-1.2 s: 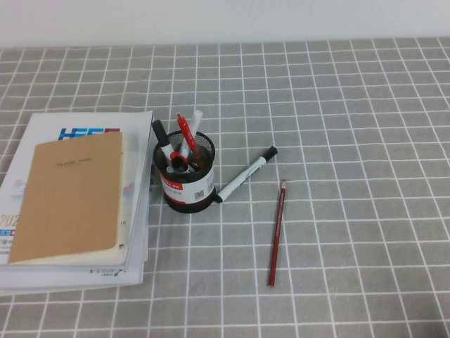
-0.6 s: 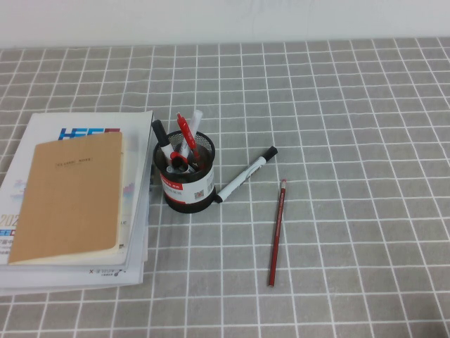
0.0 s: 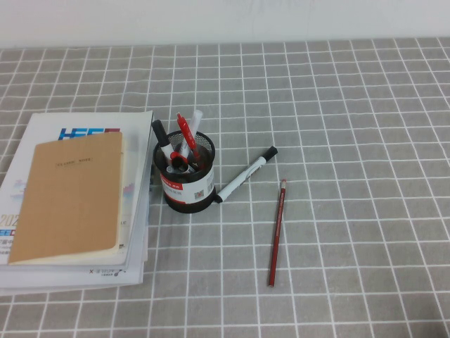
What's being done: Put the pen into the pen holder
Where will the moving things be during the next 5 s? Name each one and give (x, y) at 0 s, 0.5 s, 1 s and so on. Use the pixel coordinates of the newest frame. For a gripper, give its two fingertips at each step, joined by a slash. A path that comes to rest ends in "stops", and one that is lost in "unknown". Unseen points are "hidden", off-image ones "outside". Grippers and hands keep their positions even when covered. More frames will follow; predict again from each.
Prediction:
red pencil: (278, 233) (278, 233) (278, 233) (278, 233) (278, 233) (278, 233) (278, 233) (278, 233) (274, 232) (275, 205) (245, 147)
robot's right gripper: outside outside outside outside outside (384, 238)/(384, 238) (281, 224)/(281, 224) (269, 222)/(282, 224) (267, 231)/(282, 233) (278, 214)/(279, 215) (246, 145)/(247, 144)

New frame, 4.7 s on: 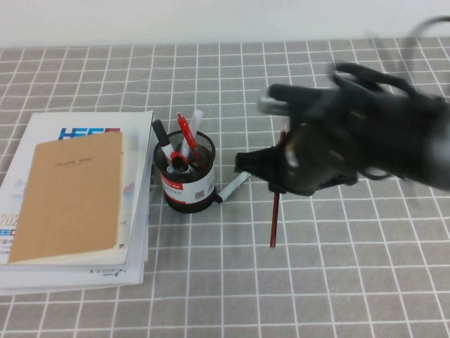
red pencil: (278, 187) (223, 120) (192, 89) (197, 112) (203, 134) (204, 139) stops
robot's right gripper: (278, 182)/(280, 182) (211, 98)/(212, 97) (193, 107)/(194, 106) (186, 110)/(204, 100) (277, 95)/(277, 95) (375, 179)/(375, 179) outside outside outside stops

